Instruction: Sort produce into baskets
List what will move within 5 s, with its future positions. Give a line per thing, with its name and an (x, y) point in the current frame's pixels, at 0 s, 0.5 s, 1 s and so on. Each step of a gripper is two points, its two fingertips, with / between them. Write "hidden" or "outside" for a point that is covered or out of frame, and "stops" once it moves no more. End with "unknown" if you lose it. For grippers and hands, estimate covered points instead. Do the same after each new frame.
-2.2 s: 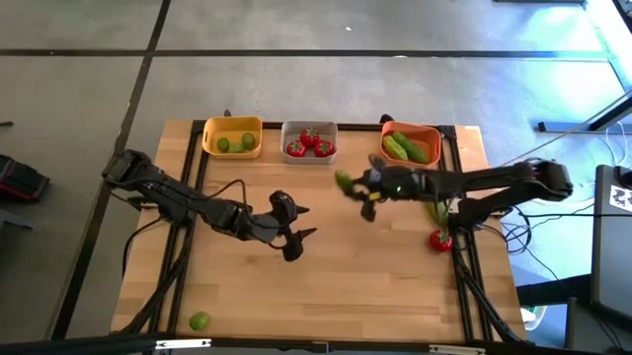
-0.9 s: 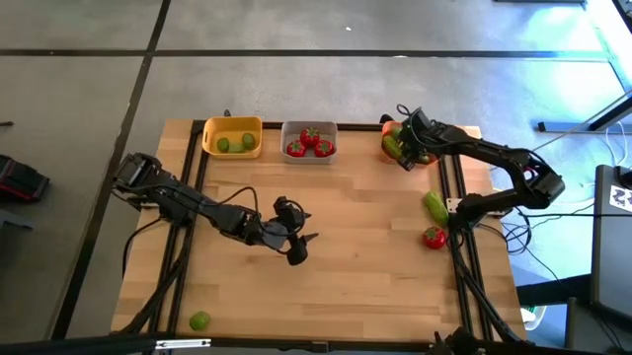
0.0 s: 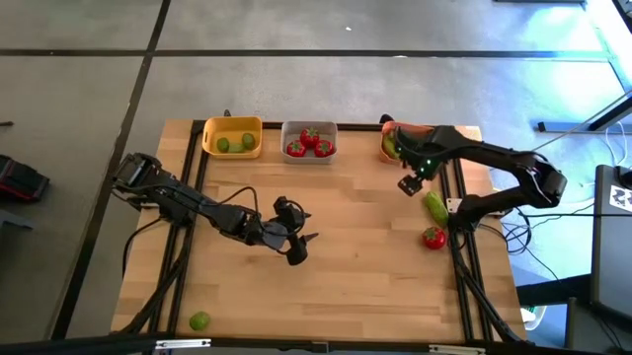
light green cucumber: (436, 209) (436, 209) (428, 191) (420, 173) (412, 155) (408, 154) (403, 154) stops
robot's right gripper: (413, 187)/(425, 177) (426, 201)/(439, 192) (429, 208)/(439, 199) (422, 189)/(426, 184) (394, 145)/(398, 139) (395, 150)/(398, 144) (396, 153)/(404, 139) (402, 186)/(411, 171) (413, 223)/(420, 206) (423, 241)/(433, 220) (426, 247)/(437, 226)

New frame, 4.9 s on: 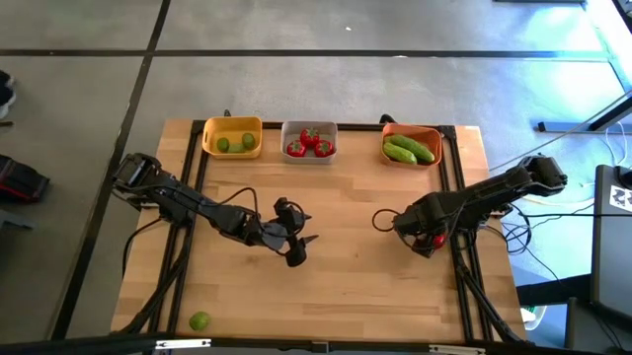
red tomato: (434, 238) (438, 237) hidden hidden (334, 147) (314, 142) (312, 149) stops
robot's left gripper: (312, 219)/(318, 236) (312, 219)/(318, 236) (312, 219)/(318, 236) (307, 218)/(313, 236) (283, 210)/(291, 226) (282, 208)/(290, 223) (282, 208)/(290, 224) (279, 236)/(281, 255) (237, 288)/(244, 303) (201, 314)/(212, 329) (195, 314)/(204, 329)
robot's right gripper: (428, 246)/(439, 225) (432, 246)/(440, 227) (413, 233)/(416, 220) (364, 202)/(368, 189) (338, 162)/(344, 150) (331, 138)/(339, 128) (330, 141)/(337, 131) (316, 179)/(322, 161) (313, 202)/(316, 179) stops

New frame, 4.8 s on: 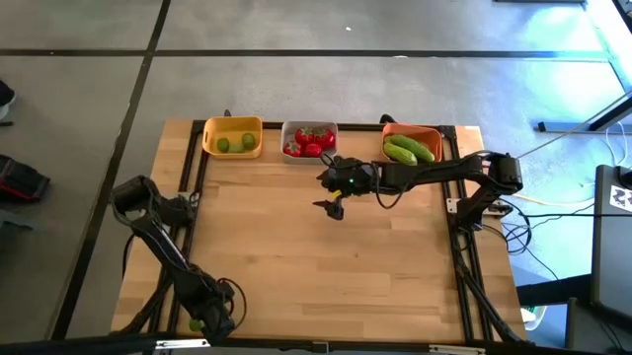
robot's left gripper: (196, 314)/(207, 330) (197, 318)/(201, 326) (216, 312)/(217, 313) (219, 299)/(221, 302) (201, 310)/(213, 325) (190, 322)/(204, 338) (194, 324)/(200, 335) (219, 286)/(224, 294) (247, 184)/(254, 191) (243, 141)/(251, 146) (234, 123)/(243, 127)

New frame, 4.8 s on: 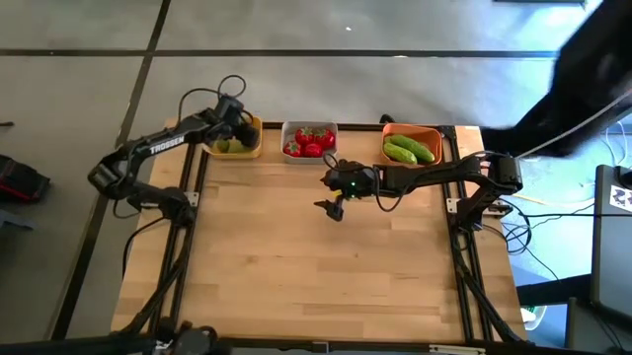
robot's left gripper: (236, 127)/(244, 130) (233, 120)/(247, 126) (280, 175)/(280, 177) (275, 193)/(275, 193) (270, 200)/(270, 200) (258, 198)/(258, 198) (254, 197)/(254, 197) (254, 199)/(254, 199) (256, 206)/(256, 206) stops
robot's right gripper: (315, 202)/(321, 182) (316, 200)/(322, 179) (335, 209)/(336, 197) (366, 203)/(366, 202) (382, 205)/(382, 202) (392, 201)/(392, 199) (398, 190)/(399, 188) stops

